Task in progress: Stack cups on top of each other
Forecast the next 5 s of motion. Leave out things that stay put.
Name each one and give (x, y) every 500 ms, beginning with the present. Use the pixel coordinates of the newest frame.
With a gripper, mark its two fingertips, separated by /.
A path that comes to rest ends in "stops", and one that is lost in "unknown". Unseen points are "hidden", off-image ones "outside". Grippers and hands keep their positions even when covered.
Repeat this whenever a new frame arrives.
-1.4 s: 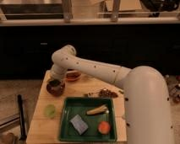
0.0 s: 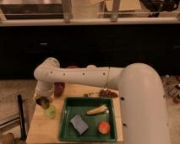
metal cup: (44, 103) (45, 104) (47, 106) (47, 106) (45, 105) (45, 105) (45, 106) (46, 108) (48, 109) (48, 109) (48, 111)
robot's right gripper: (42, 101)/(40, 101) (45, 103)/(43, 103) (45, 104)/(44, 104) (46, 105)/(44, 104) (44, 104)/(41, 104) (44, 104)/(42, 104) (44, 105)/(42, 105) (44, 107)/(43, 107) (52, 108)/(38, 108) (56, 108)/(35, 108) (56, 108)/(35, 107)

